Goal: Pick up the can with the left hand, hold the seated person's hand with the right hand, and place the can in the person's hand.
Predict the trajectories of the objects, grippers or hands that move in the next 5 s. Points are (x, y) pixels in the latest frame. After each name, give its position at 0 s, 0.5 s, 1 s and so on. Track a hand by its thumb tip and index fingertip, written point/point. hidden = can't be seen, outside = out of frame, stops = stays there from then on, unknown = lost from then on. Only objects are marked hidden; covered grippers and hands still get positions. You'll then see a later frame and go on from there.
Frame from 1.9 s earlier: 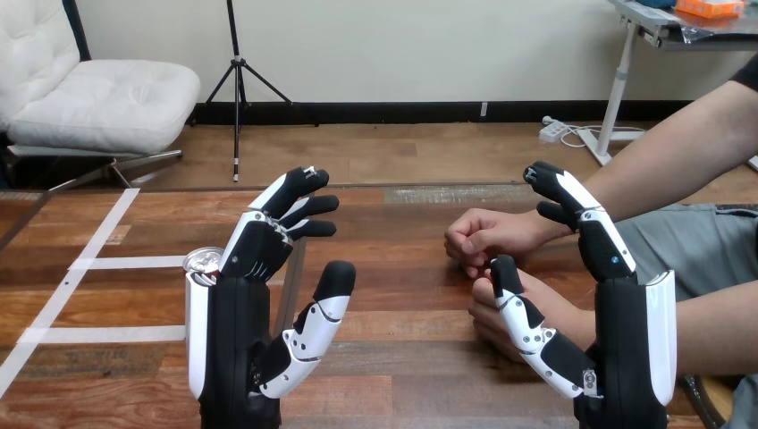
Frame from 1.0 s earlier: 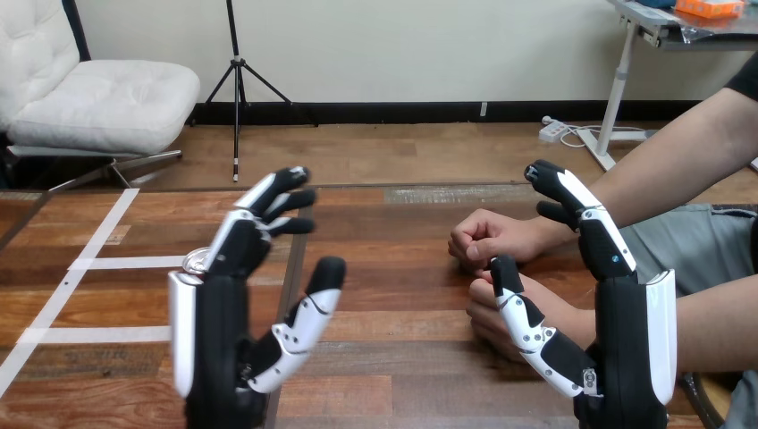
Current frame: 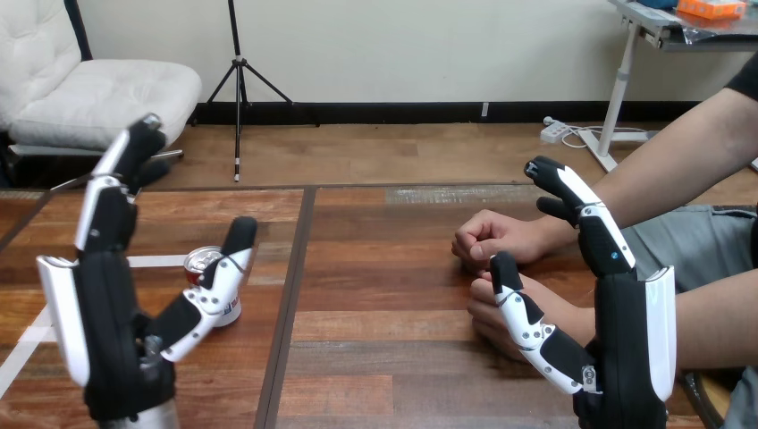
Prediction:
left robot hand: (245, 220)/(155, 120) (255, 220)/(162, 111) (265, 220)/(169, 102) (280, 242)/(212, 123) (276, 257)/(221, 144) (276, 267)/(229, 156) (278, 269)/(236, 156) (278, 268)/(239, 158) (277, 270)/(240, 163) (275, 279)/(242, 177) (274, 287)/(243, 191)

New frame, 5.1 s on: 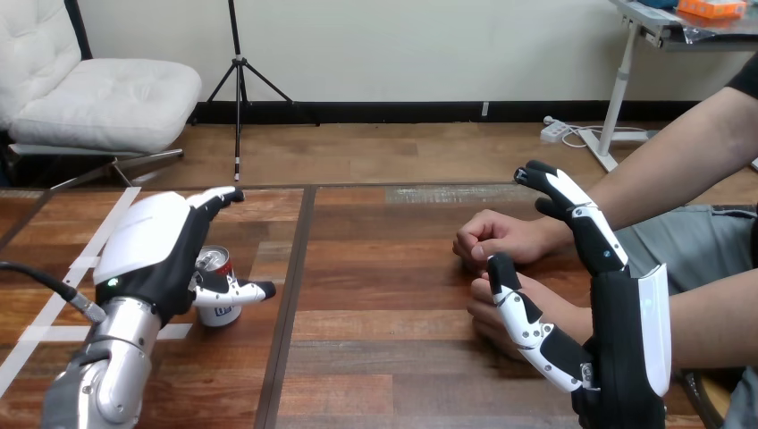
white and red drink can: (212, 287) (212, 287) (210, 286) (208, 285) (204, 285) (202, 284) (201, 284) (200, 285) (200, 286) (199, 285) (192, 285)
left robot hand: (274, 289)/(243, 194) (272, 299)/(243, 209) (269, 303)/(241, 214) (267, 304)/(239, 215) (265, 301)/(237, 213) (261, 298)/(234, 213) (256, 296)/(231, 214) (252, 293)/(229, 215) (251, 291)/(228, 218) (248, 290)/(225, 218) (241, 291)/(216, 219)

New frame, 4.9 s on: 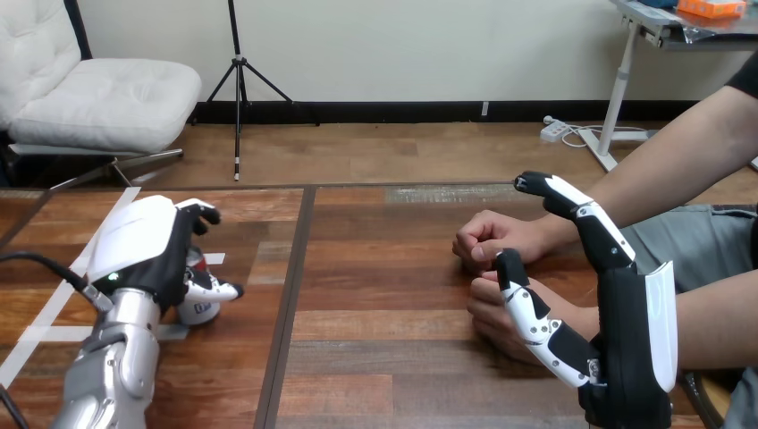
left robot hand: (242, 290)/(217, 219) (238, 294)/(214, 218) (235, 299)/(211, 217) (243, 299)/(219, 216) (245, 299)/(221, 216) (251, 297)/(227, 216) (258, 295)/(235, 212) (264, 284)/(243, 198) (265, 281)/(243, 193) (268, 277)/(244, 190) (269, 274)/(246, 185)

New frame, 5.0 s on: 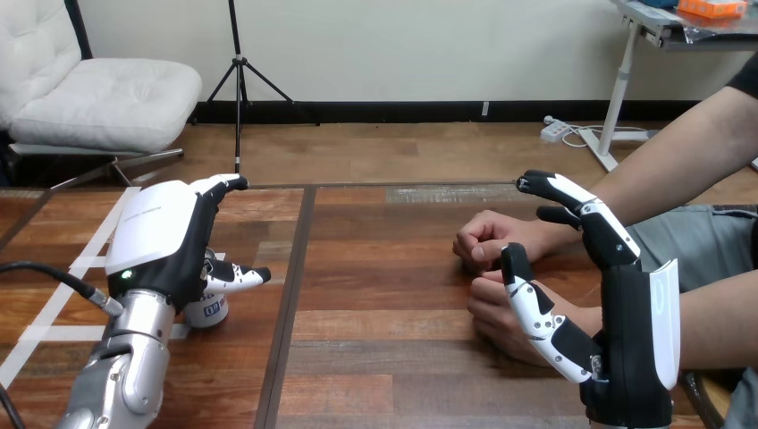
left robot hand: (269, 274)/(246, 185) (265, 277)/(238, 182) (255, 284)/(224, 189) (247, 289)/(215, 197) (239, 291)/(208, 200) (236, 294)/(205, 203) (234, 297)/(204, 207) (232, 303)/(202, 215) (230, 312)/(199, 226) (231, 318)/(200, 236) (237, 317)/(205, 238)

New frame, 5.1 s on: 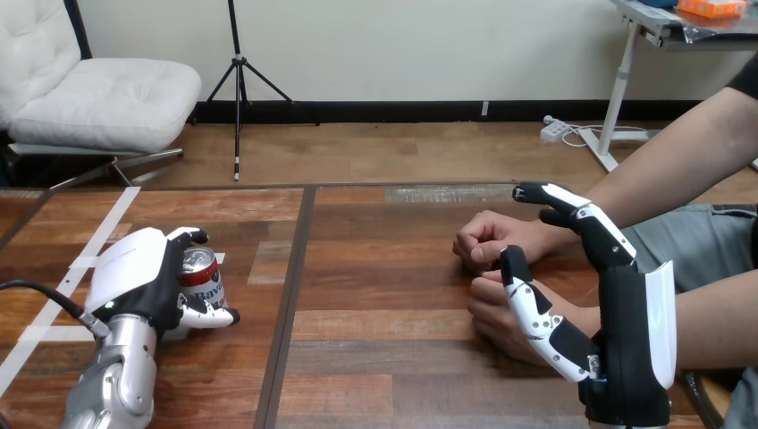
white and red drink can: (203, 287) (203, 287) (203, 287) (203, 288) (204, 293) (208, 302) (207, 302) (205, 301) (211, 295) (231, 277) (257, 255)
left robot hand: (238, 316)/(206, 238) (236, 317)/(200, 240) (239, 318)/(201, 241) (242, 306)/(205, 237) (246, 292)/(211, 239) (249, 292)/(214, 255) (246, 291)/(213, 254) (244, 290)/(211, 254) (248, 282)/(212, 247) (263, 262)/(222, 228) (284, 241)/(241, 206)

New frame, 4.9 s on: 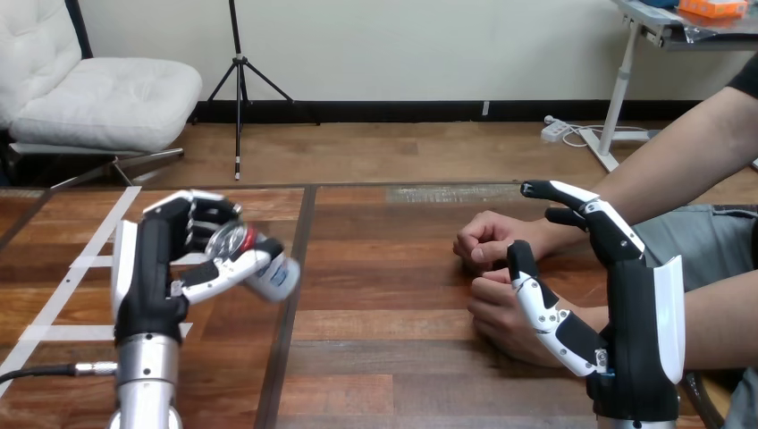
white and red drink can: (253, 261) (271, 232) (294, 220) (303, 225) (313, 229) (319, 232) (321, 237) (322, 241) (320, 244) (318, 247) (315, 249)
left robot hand: (281, 247)/(238, 212) (295, 218)/(252, 181) (314, 206)/(274, 167) (325, 212)/(284, 171) (336, 217)/(294, 176) (343, 220)/(301, 178) (346, 226)/(305, 183) (349, 230)/(309, 187) (348, 233)/(309, 190) (345, 237)/(307, 194) (341, 239)/(303, 197)
right robot hand: (519, 244)/(522, 188) (520, 244)/(525, 187) (522, 244)/(531, 184) (515, 266)/(533, 184) (508, 287)/(536, 185) (528, 327)/(544, 209) (548, 360)/(554, 241) (557, 379)/(551, 267) (568, 383)/(554, 280) (584, 387)/(564, 290) (593, 392)/(571, 301)

